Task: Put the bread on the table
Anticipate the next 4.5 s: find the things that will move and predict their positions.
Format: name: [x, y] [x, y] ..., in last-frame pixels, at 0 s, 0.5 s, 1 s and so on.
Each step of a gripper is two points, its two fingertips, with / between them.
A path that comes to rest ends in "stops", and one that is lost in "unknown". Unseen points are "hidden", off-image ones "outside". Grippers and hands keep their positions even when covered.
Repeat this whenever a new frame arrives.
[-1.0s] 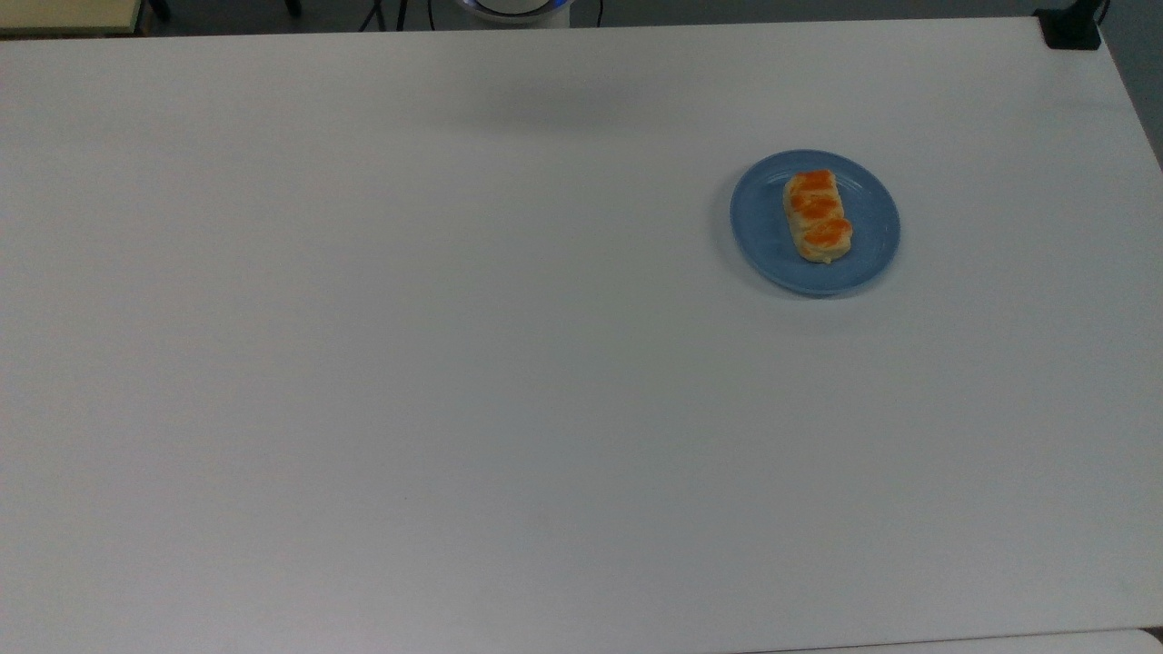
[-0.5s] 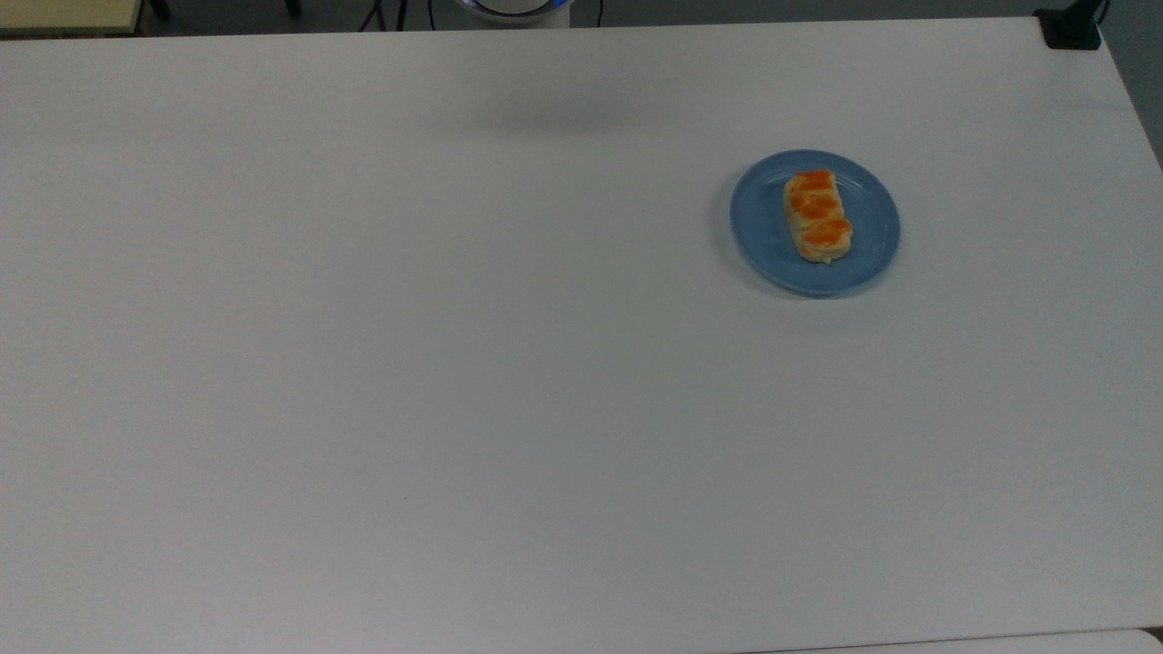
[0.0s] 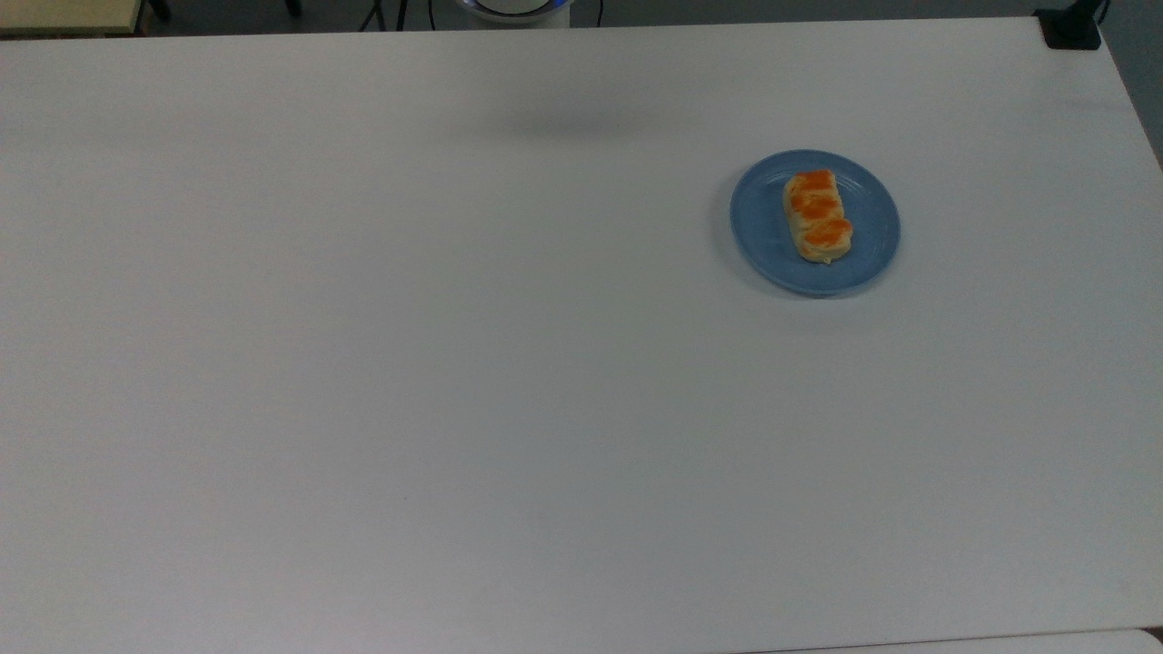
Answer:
golden bread roll: [818, 216] [818, 216] [818, 216] [818, 216] [812, 222] [798, 236] [630, 297] [545, 351] [549, 369] [549, 369]
black two-finger gripper: outside [572, 82]/[679, 78] [728, 147]/[823, 147] [784, 187]/[866, 188] [783, 225]/[854, 230] [777, 244]/[830, 246] [605, 305]/[659, 310] [519, 358]/[573, 364] [510, 374]/[585, 381] [436, 258]/[539, 275]

